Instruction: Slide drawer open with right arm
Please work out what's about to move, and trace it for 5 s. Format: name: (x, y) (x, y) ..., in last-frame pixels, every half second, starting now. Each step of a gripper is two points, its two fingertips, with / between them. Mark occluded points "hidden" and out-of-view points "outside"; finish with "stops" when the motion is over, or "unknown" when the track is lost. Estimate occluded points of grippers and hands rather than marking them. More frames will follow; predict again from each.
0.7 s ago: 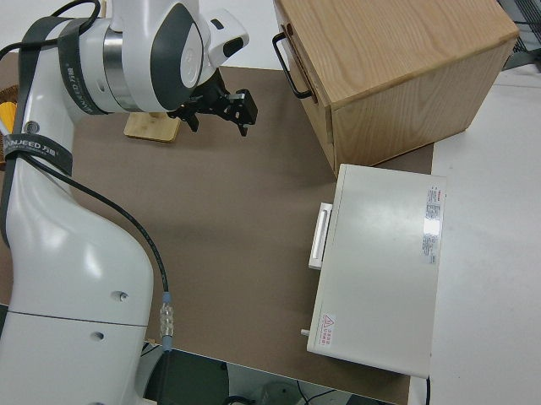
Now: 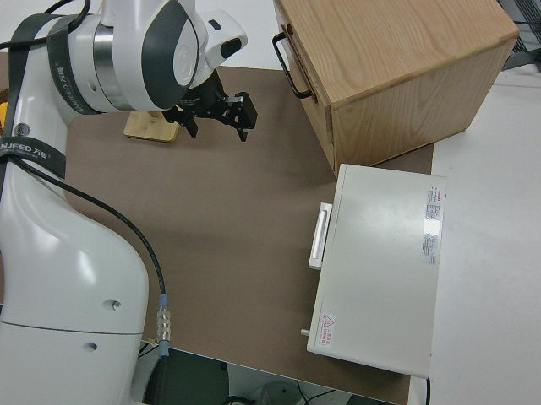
wooden drawer with black handle: (363, 49) (363, 49) (363, 49) (363, 49) (363, 49) (363, 49) (363, 49) (363, 49) (363, 49) (363, 49) (337, 59)
black two-finger gripper: (243, 140)/(194, 136) (239, 123)/(194, 127) (236, 105)/(196, 118) (241, 83)/(215, 108) (246, 61)/(234, 97) (265, 66)/(260, 100) (276, 64)/(276, 95) (284, 57)/(287, 88) (286, 59)/(289, 80) (287, 64)/(290, 72) (260, 75)/(262, 82)

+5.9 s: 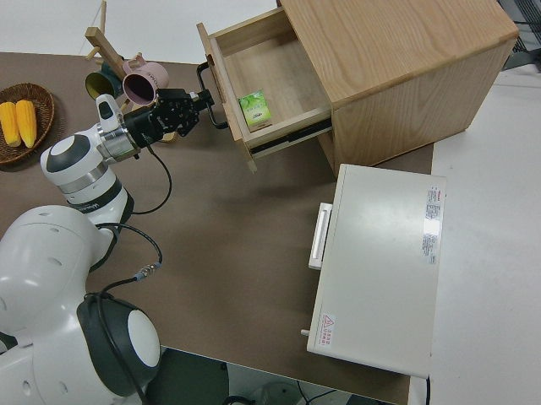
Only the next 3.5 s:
wooden drawer with black handle: (288, 78) (266, 86) (253, 91) stops
black two-finger gripper: (209, 94)/(211, 102) (186, 103)/(189, 111) (169, 109)/(173, 119) (160, 111)/(166, 125) (151, 112)/(159, 132) (154, 112)/(152, 131) (163, 112)/(144, 125) (173, 112)/(137, 118)

